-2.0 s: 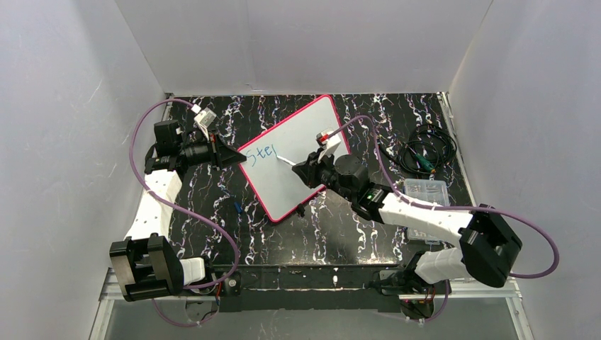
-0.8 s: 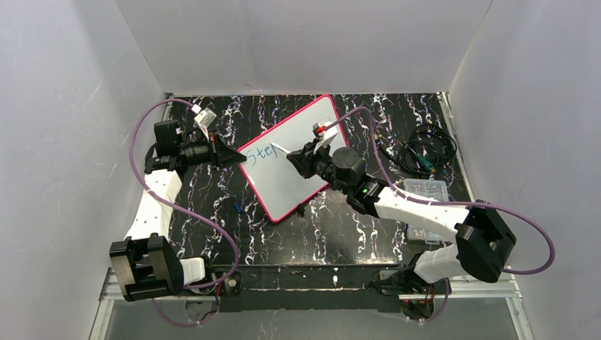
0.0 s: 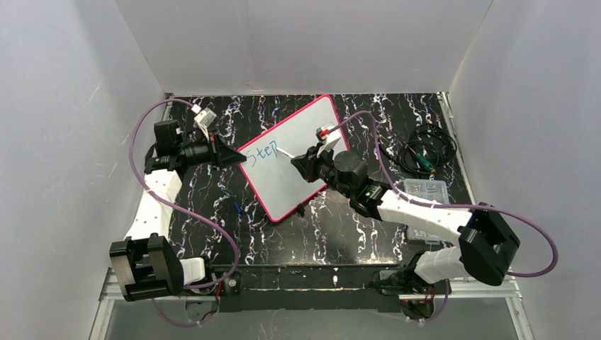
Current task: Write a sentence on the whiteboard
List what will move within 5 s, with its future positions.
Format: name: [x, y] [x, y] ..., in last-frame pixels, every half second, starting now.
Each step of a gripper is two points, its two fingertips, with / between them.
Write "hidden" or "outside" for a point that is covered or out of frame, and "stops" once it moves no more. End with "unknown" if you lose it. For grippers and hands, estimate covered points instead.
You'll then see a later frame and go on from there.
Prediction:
white marker pen: [289, 156] [292, 155] [299, 148] [300, 149] [301, 151] [301, 147] [298, 145] [299, 142] [300, 144] stops
robot's right gripper: [293, 159]/[294, 158] [298, 156]/[299, 155] [303, 151]/[304, 151] [302, 151]/[304, 151] [304, 156]/[305, 156] [304, 150]/[306, 149] [300, 149]/[302, 148] [304, 145]/[305, 144] [303, 148]/[305, 147] [306, 156]/[307, 156] [304, 153]/[305, 153]

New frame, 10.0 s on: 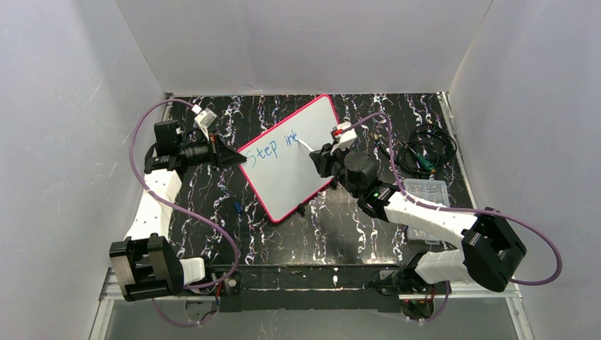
white marker pen: [309, 148] [308, 141] [307, 143] [308, 142] [308, 141] [310, 140] [316, 138] [322, 133] stops
robot's right gripper: [312, 152]/[313, 151] [311, 145]/[312, 145] [310, 148]/[312, 147] [312, 150]/[314, 149] [313, 148]/[315, 147] [310, 146]/[312, 145] [312, 147]/[314, 146] [329, 136]/[330, 135] [323, 138]/[325, 137] stops

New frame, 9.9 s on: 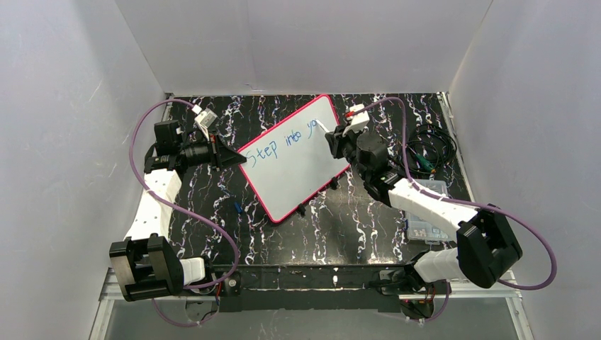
robot's right gripper: [327, 134]/[329, 133] [329, 135]/[331, 135] [328, 129]/[330, 128] [332, 138]/[333, 137] [332, 129]/[334, 129] [330, 127]/[332, 127] [332, 135]/[334, 134] [331, 130]/[333, 130] [331, 128]/[333, 128] [333, 127]/[334, 127] [344, 129]/[346, 128]

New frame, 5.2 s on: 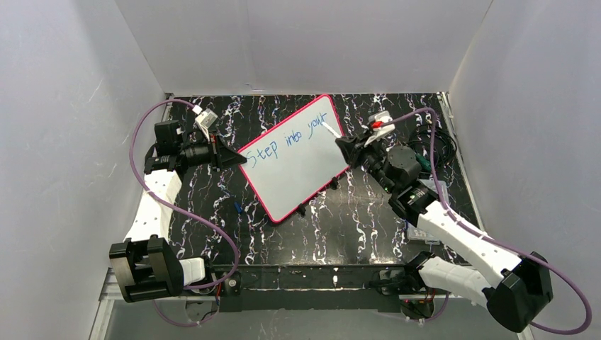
white marker pen: [334, 133] [300, 180] [284, 193] [284, 193] [286, 197] [288, 197] [284, 188] [281, 185] [284, 187] [285, 193] [285, 193]
robot's right gripper: [337, 138]/[339, 138] [298, 190]/[299, 189] [288, 198]/[289, 197] [286, 192]/[287, 191] [287, 196]/[289, 195] [292, 200]/[293, 199] [285, 188]/[286, 187] [283, 187]/[285, 185] [289, 187]/[290, 186] [288, 194]/[289, 193] [287, 196]/[289, 194]

